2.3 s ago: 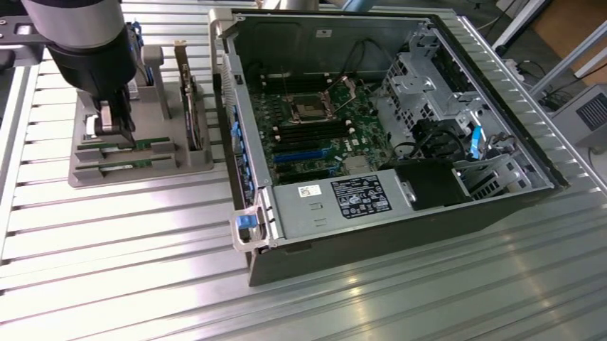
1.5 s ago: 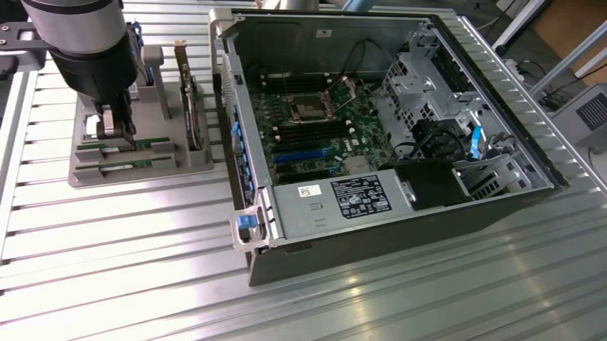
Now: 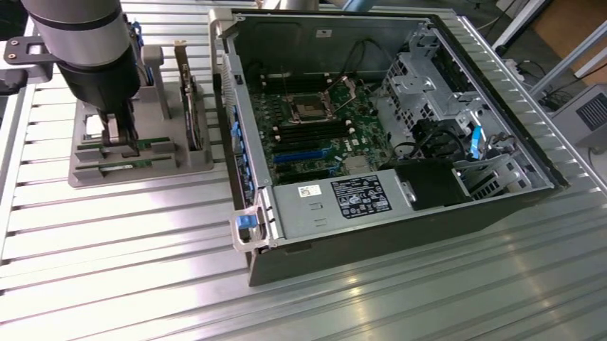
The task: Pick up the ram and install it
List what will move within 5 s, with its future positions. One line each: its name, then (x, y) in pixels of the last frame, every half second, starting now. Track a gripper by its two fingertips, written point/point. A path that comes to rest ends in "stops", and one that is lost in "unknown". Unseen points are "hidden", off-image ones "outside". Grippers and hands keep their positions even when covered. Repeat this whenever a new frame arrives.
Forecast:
gripper: (130, 139)/(131, 153) (131, 141)/(131, 155) (130, 147)/(131, 161) (131, 152)/(131, 167) stops

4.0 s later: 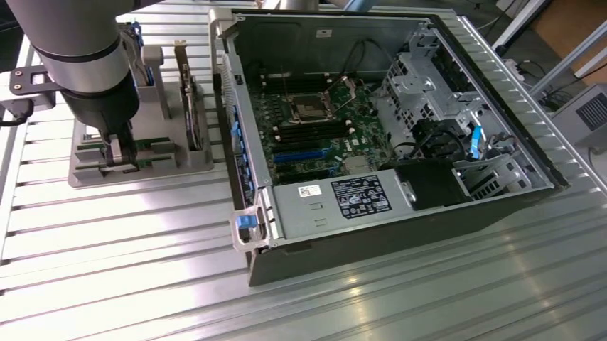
gripper: (129, 155)/(131, 169) (129, 155)/(131, 169) (129, 154)/(131, 168) (129, 155)/(130, 169) (129, 155)/(130, 169) (129, 162)/(130, 163) (129, 162)/(130, 163) (129, 162)/(130, 163) (128, 159)/(129, 161) stops

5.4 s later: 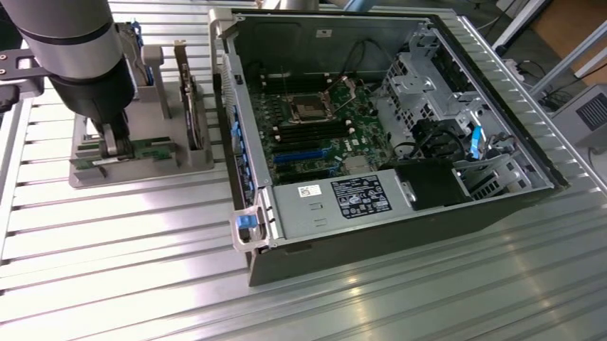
green RAM stick: (120, 156) (118, 154) (117, 151) (116, 149) (115, 147) (113, 145) (112, 143) (110, 140) (108, 137) (106, 134) (105, 132)
gripper: (126, 154)/(126, 156) (124, 151)/(124, 153) (123, 148)/(123, 150) (121, 144)/(121, 146) (120, 142)/(120, 144) (119, 139)/(119, 141) (118, 137)/(118, 139) (117, 135)/(117, 137) (115, 132)/(116, 134) (114, 129)/(114, 131) (113, 127)/(113, 129)

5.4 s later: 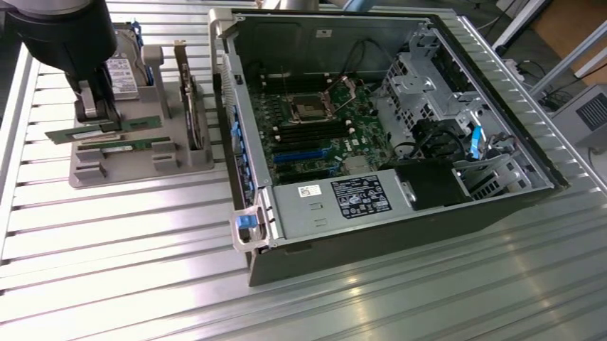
green RAM stick: (104, 130) (102, 127) (100, 123) (98, 120) (97, 118) (95, 115) (93, 112) (92, 110) (91, 108) stops
gripper: (111, 124)/(112, 126) (110, 121)/(110, 123) (108, 117)/(108, 119) (107, 115)/(107, 117) (106, 112)/(106, 114) (104, 109)/(105, 111) (103, 106)/(103, 108) (102, 104)/(102, 106) (101, 102)/(101, 104) stops

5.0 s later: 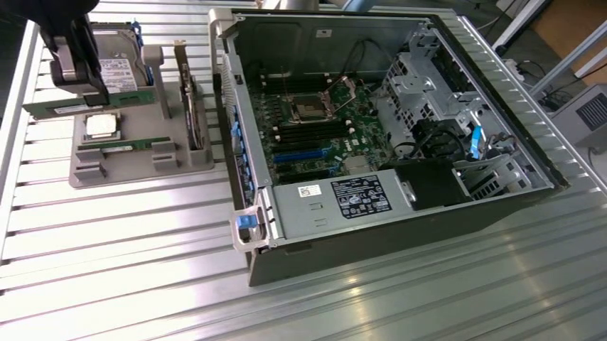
green RAM stick: (89, 104) (87, 102) (86, 99) (84, 96) (82, 94) (81, 91) (80, 88) (78, 86) (77, 84) (76, 81) (75, 79)
gripper: (99, 98)/(99, 100) (98, 95)/(98, 98) (96, 92)/(96, 94) (95, 89)/(95, 91) (93, 86)/(93, 88) (92, 83)/(92, 85) (91, 81)/(91, 83) (89, 78)/(90, 80) (88, 76)/(89, 78) (87, 74)/(87, 76) (86, 71)/(86, 73)

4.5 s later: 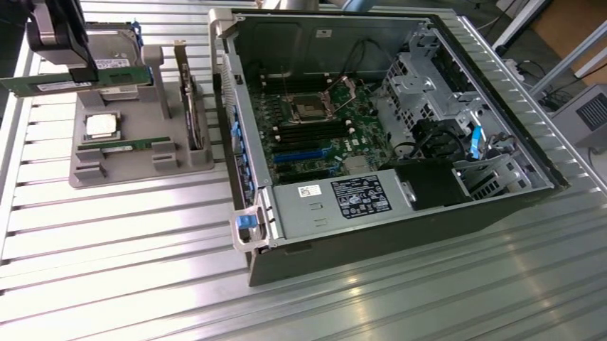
green RAM stick: (76, 81) (75, 79) (73, 77) (72, 75) (73, 74) (85, 73) (96, 73) (106, 72) (113, 72) (120, 72) (126, 72)
gripper: (87, 74)/(87, 76) (86, 71)/(86, 73) (85, 69)/(85, 71) (84, 66)/(84, 69) (84, 65)/(84, 68) (97, 65)/(97, 67) (108, 65)/(108, 67) (115, 65)/(115, 67) (123, 64)/(123, 66) (128, 64)/(129, 66) (136, 64)/(136, 66)

